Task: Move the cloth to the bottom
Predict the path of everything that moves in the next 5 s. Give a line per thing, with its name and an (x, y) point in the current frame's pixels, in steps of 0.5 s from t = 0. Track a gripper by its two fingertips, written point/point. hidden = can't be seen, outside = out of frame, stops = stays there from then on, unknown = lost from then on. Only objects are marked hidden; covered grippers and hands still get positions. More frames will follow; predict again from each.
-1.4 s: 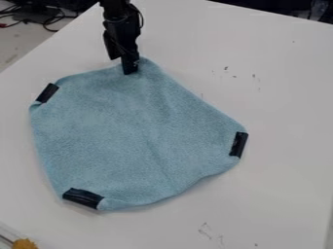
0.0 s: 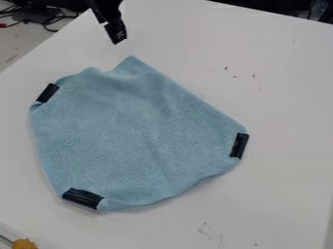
light blue cloth with black tape: (127, 138) (127, 138) (127, 138) (128, 134) (129, 129) (129, 128) (131, 131) (147, 136) (156, 154) (155, 166) (146, 176)
black robot gripper: (101, 22)/(118, 43) (75, 78)/(100, 95) (44, 151)/(75, 164) (42, 164)/(70, 174) (44, 167)/(65, 175) (52, 164)/(65, 171) (65, 176)/(74, 179) (95, 193)/(105, 196) (117, 226)/(128, 229) (106, 240)/(130, 244) (75, 241)/(118, 247)

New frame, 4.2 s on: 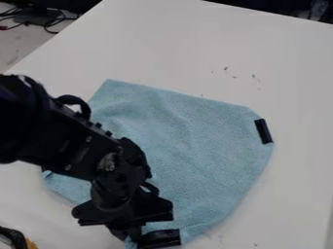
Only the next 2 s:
light blue cloth with black tape: (160, 161) (151, 170) (143, 180) (146, 169) (149, 163)
black robot gripper: (125, 240)/(137, 242) (94, 240)/(125, 246) (62, 241)/(113, 247) (75, 199)/(118, 217) (82, 174)/(121, 199)

